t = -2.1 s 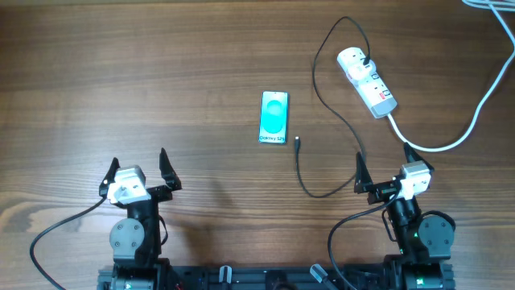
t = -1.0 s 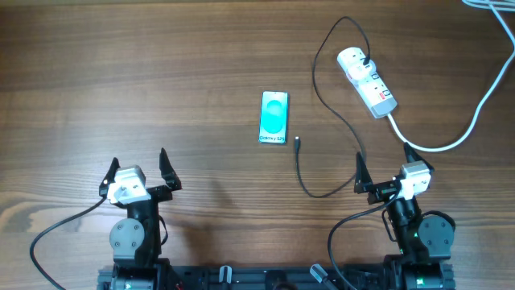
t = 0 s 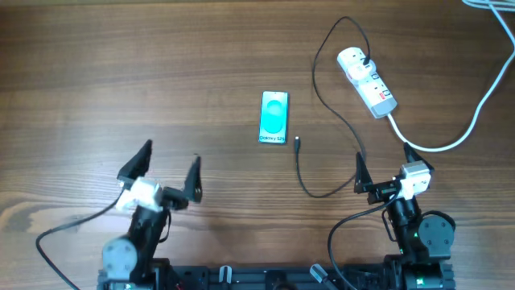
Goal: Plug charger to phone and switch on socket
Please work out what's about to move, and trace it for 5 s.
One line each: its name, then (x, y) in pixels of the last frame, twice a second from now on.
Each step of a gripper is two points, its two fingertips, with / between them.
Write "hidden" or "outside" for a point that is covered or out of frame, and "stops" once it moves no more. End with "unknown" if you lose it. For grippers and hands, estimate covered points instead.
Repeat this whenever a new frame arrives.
robot's left gripper: (152, 140)/(198, 156) (154, 124)/(200, 146) (213, 91)/(251, 87) (235, 104)/(275, 100) (256, 107)/(293, 107) (260, 119)/(296, 120) (258, 116)/(293, 120) (257, 115)/(292, 120) (253, 118)/(287, 124) (250, 113)/(284, 118) (251, 113)/(285, 118)

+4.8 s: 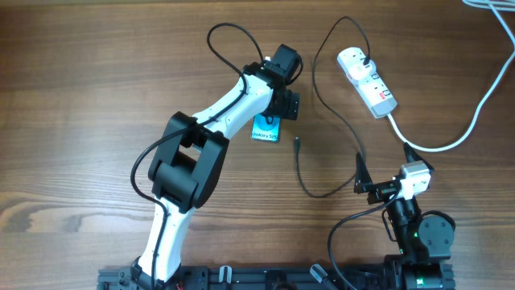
robot's left gripper: (255, 106)/(289, 112) (251, 113)/(286, 119) (253, 111)/(287, 116) (253, 111)/(287, 117) (254, 112)/(284, 117) (254, 115)/(283, 119) (255, 115)/(282, 119) (256, 116)/(282, 120) (253, 118)/(278, 120) (251, 114)/(278, 115) (247, 109)/(284, 109)

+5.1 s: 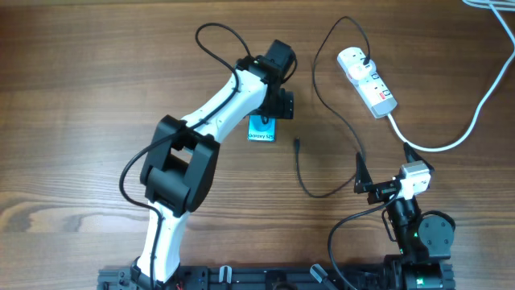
blue Galaxy S25 phone: (262, 115) (262, 115) (262, 115) (262, 115) (260, 120) (270, 114) (270, 96) (241, 76) (234, 71) hidden hidden
robot's left gripper: (248, 112)/(284, 113) (247, 116)/(282, 119) (250, 117)/(278, 119) (251, 117)/(276, 119) (248, 121)/(273, 122) (263, 121)/(285, 112) (268, 105)/(279, 84) (240, 86)/(243, 60) (234, 83)/(235, 56) (238, 85)/(239, 56) (247, 90)/(250, 61)
robot's right gripper: (359, 154)/(403, 144) (359, 154)/(403, 144) (359, 154)/(403, 144) (359, 154)/(403, 144) (359, 154)/(403, 144) (359, 154)/(403, 144) (359, 154)/(403, 144) (358, 153)/(401, 143) (362, 162)/(383, 140) (324, 116)/(341, 110) (242, 117)/(290, 109)

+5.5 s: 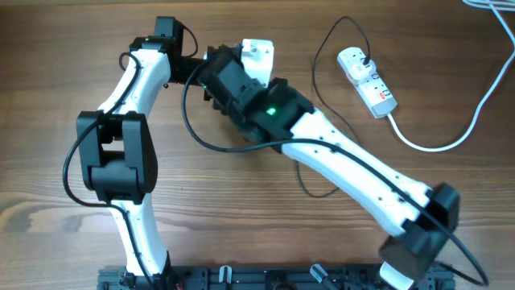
blue Galaxy S25 phone: hidden hidden hidden hidden (267, 71) hidden hidden hidden (243, 79) (225, 86) (220, 87)
robot's left gripper: (251, 92)/(254, 63) (251, 92)/(254, 62) (251, 92)/(254, 62) (251, 92)/(254, 61) (248, 93)/(252, 54) (250, 81)/(250, 59) (250, 75)/(250, 64) (250, 70)/(250, 69) (238, 75)/(238, 74) (218, 84)/(218, 83) (216, 84)/(216, 84)
robot's right gripper: (228, 82)/(269, 85) (236, 82)/(266, 84) (245, 81)/(257, 82) (250, 82)/(252, 82) (272, 77)/(273, 78) (254, 81)/(254, 82) (251, 77)/(251, 78) (247, 61)/(257, 89) (313, 81)/(361, 94) (293, 144)/(315, 145) (296, 153)/(306, 153)

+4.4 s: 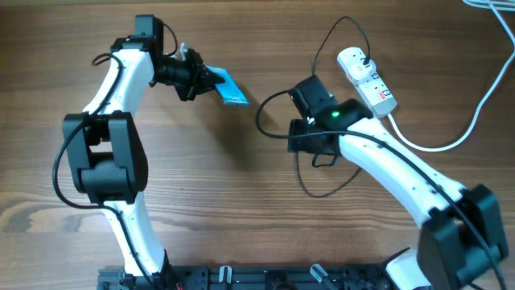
blue Galaxy S25 phone: (227, 85) (220, 87) (220, 87) (221, 84) (236, 74) (249, 70) (256, 72) stops
black charger cable plug: hidden hidden hidden hidden (266, 131) (263, 127) (258, 120) (256, 116) stops
robot's left gripper: (223, 83)/(224, 82) (216, 84)/(216, 84) (216, 84)/(216, 84) (216, 84)/(216, 84) (233, 63)/(233, 62) (260, 67)/(260, 67) stops
robot's right gripper: (295, 141)/(319, 143) (295, 153)/(308, 153) (293, 150)/(301, 151) (297, 153)/(297, 153) (272, 140)/(272, 140) (266, 142)/(266, 142) (256, 128)/(257, 128) (257, 126)/(257, 126) (259, 124)/(259, 124) (258, 124)/(258, 124) (261, 121)/(261, 121)

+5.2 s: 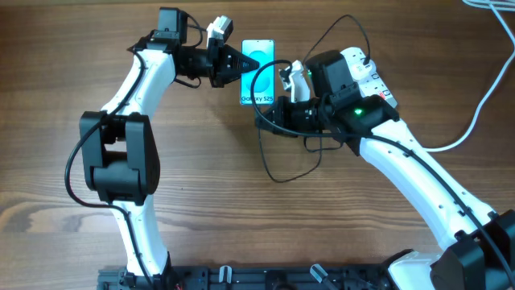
robot's right gripper: (257, 124)/(258, 124) (257, 126)/(257, 126) (258, 123)/(258, 123) (258, 123)/(258, 123) (259, 121)/(259, 121) (256, 115)/(257, 116) (254, 112)/(256, 113) (253, 110)/(255, 111) (253, 99)/(258, 100) (270, 92)/(295, 98) (279, 136)/(306, 138)

